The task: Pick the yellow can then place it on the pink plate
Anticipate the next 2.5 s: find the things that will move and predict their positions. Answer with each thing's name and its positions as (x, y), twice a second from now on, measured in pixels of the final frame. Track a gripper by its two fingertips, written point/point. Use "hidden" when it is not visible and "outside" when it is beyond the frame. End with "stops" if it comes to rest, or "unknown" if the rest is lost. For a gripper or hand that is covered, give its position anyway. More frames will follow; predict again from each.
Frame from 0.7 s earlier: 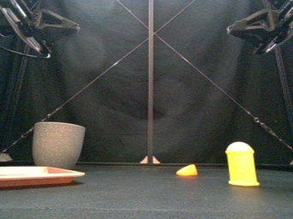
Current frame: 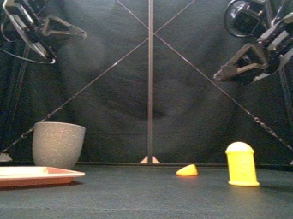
right gripper: (215, 76)/(216, 80) (212, 90)/(206, 103) (227, 134)/(213, 149) (240, 165)/(220, 172) (250, 169)/(226, 169) (259, 171)/(232, 167)

